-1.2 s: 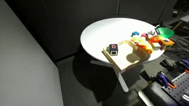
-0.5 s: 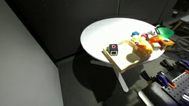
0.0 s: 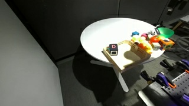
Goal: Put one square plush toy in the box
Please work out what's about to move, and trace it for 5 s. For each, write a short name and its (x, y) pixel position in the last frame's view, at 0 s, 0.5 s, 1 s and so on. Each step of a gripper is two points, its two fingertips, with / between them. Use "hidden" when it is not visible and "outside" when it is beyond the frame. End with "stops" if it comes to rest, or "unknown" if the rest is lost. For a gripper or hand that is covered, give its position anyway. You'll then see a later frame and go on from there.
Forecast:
white patterned plush cube: (153, 33) (153, 33) (153, 33) (153, 33) (153, 33) (153, 33) (153, 33) (153, 33) (153, 33) (153, 30) (153, 26)
gripper: (180, 10)/(169, 15) (172, 10)/(161, 14) (164, 12)/(154, 16) (159, 16)/(152, 19) (159, 20)/(153, 23) (158, 23)/(152, 27) (158, 26)/(153, 30) (158, 28)/(153, 32) (156, 30)/(154, 31) (155, 29)/(154, 29) (155, 23)/(154, 23)

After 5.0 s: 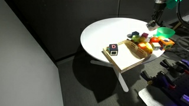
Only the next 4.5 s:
white patterned plush cube: (153, 26) (149, 24) (147, 25) (145, 26) (144, 27) (137, 34) (132, 47) (126, 47) (123, 46) (123, 46)
gripper: (155, 23)/(154, 23) (151, 21)/(150, 21) (147, 23)/(146, 23) (146, 23)/(145, 24) (145, 24)/(145, 24) (139, 31)/(138, 32) (137, 35)/(134, 38) (139, 29)/(135, 36) (146, 26)/(143, 33) (152, 21)/(147, 27)

